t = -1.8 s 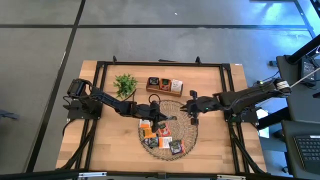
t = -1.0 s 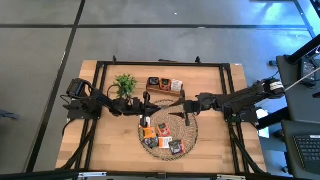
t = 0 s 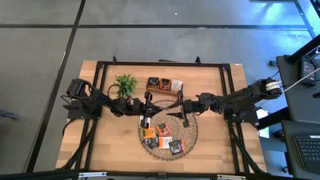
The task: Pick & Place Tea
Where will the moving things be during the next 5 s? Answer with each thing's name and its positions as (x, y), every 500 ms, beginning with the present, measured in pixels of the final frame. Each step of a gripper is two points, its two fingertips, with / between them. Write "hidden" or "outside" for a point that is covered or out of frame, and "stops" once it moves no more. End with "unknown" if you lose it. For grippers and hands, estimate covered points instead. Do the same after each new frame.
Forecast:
black tea packet: (166, 109) (166, 109) (166, 109) (164, 111) (167, 114) (167, 117) (166, 117) (165, 118) (163, 114) (160, 107) (155, 82)
robot's left gripper: (162, 109)/(162, 109) (163, 109)/(163, 110) (163, 109)/(163, 110) (164, 108)/(163, 114) (164, 112)/(163, 119) (162, 112)/(162, 118) (162, 116)/(162, 120) (162, 118)/(162, 118) (162, 118)/(162, 118) (158, 106)/(158, 106) (153, 85)/(153, 85)
robot's right gripper: (166, 114)/(165, 109) (166, 111)/(166, 111) (166, 111)/(166, 111) (166, 112)/(166, 112) (172, 116)/(172, 116) (171, 119)/(171, 119) (169, 119)/(169, 119) (169, 119)/(169, 119) (170, 122)/(170, 118) (176, 118)/(175, 113) (178, 116)/(177, 110)

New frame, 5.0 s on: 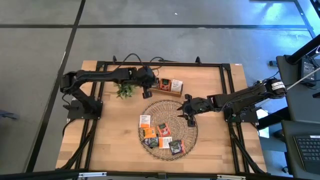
robot's left gripper: (153, 85)/(153, 85) (154, 82)/(154, 82) (153, 80)/(153, 80) (153, 79)/(153, 80) (151, 75)/(152, 78) (151, 73)/(153, 76) (156, 88)/(157, 91) (146, 109)/(145, 113) (144, 119)/(143, 123) stops
robot's right gripper: (178, 116)/(177, 110) (178, 116)/(177, 110) (178, 116)/(177, 110) (178, 116)/(177, 110) (178, 116)/(177, 110) (177, 116)/(177, 110) (177, 116)/(177, 110) (168, 96)/(168, 91) (154, 81)/(154, 77) (154, 77)/(155, 73) (154, 79)/(154, 75)

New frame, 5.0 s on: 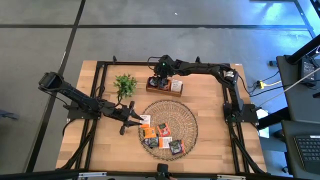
robot's right gripper: (154, 79)/(154, 75) (153, 77)/(153, 76) (153, 75)/(153, 75) (154, 77)/(154, 77) (153, 78)/(154, 76) (162, 82)/(163, 78) (161, 80)/(162, 76) (161, 82)/(162, 79) (161, 81)/(161, 79) (160, 83)/(160, 81) (158, 80)/(159, 78)

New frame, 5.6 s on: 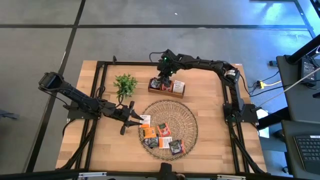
black tea packet: (156, 83) (156, 83) (156, 83) (156, 83) (156, 83) (156, 79) (157, 80) (158, 80) (158, 75) hidden hidden
robot's right gripper: (158, 80)/(158, 76) (157, 84)/(158, 77) (156, 84)/(157, 79) (156, 84)/(156, 81) (156, 83)/(156, 83) (156, 79)/(156, 79) (158, 79)/(158, 79) (159, 80)/(159, 79) (159, 77)/(160, 74) (155, 93)/(155, 90) (156, 83)/(157, 80)

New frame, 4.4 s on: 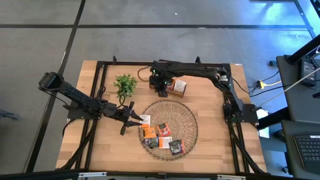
robot's left gripper: (143, 121)/(142, 125) (143, 121)/(142, 125) (143, 121)/(142, 125) (143, 121)/(142, 125) (146, 121)/(145, 125) (160, 129)/(160, 132) (162, 136)/(162, 137) (161, 136)/(161, 136) (161, 128)/(161, 128) (162, 130)/(162, 130) (160, 134)/(160, 134)
robot's right gripper: (155, 92)/(155, 89) (156, 86)/(156, 83) (157, 77)/(157, 73) (162, 106)/(162, 103) (167, 121)/(167, 118) (168, 122)/(167, 118) (168, 122)/(168, 118) stops

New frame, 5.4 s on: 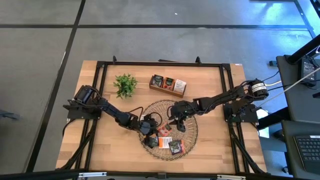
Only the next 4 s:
robot's right gripper: (169, 124)/(169, 120) (173, 125)/(174, 119) (172, 124)/(174, 119) (171, 127)/(174, 122) (171, 127)/(173, 123) (171, 130)/(173, 126) (171, 133)/(174, 130) (170, 133)/(173, 130) (170, 133)/(172, 130)

